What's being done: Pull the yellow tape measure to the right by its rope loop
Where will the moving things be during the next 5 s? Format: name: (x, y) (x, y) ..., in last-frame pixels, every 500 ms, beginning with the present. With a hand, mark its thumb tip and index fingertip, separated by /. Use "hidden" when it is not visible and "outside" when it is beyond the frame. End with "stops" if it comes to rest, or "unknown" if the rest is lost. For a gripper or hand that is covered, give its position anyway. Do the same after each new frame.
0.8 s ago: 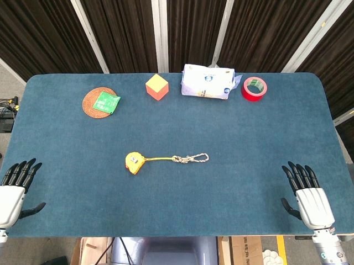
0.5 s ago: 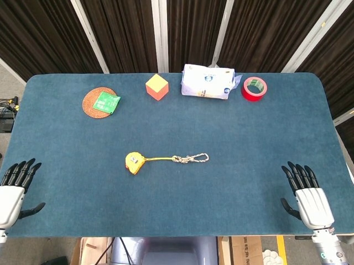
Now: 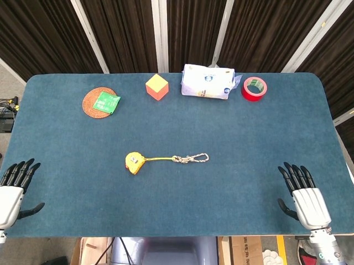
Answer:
yellow tape measure: (136, 162) (136, 162) (136, 162) (136, 162) (136, 162) (136, 162) (136, 162) (136, 162) (136, 162) (144, 162) (156, 161)
right robot hand: (278, 199)/(278, 167) (252, 187)/(247, 165) (216, 172)/(212, 157) (205, 166)/(202, 154) (204, 163)/(203, 154) (205, 162)/(205, 155) (206, 162)/(206, 156) (207, 161)/(207, 157) (207, 160)/(207, 156) (217, 155)/(217, 151) (230, 150)/(230, 146)

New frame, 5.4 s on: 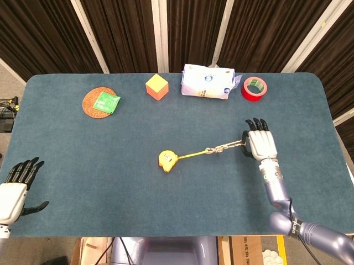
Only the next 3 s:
yellow tape measure: (169, 160) (187, 158) (207, 155) (231, 151) (248, 148) (252, 147) (252, 147)
right robot hand: (243, 145)/(243, 141) (261, 140)/(262, 136) (280, 134)/(282, 130) (305, 126)/(308, 124) (321, 123)/(323, 118) (311, 128)/(317, 109) (294, 160)/(298, 131)

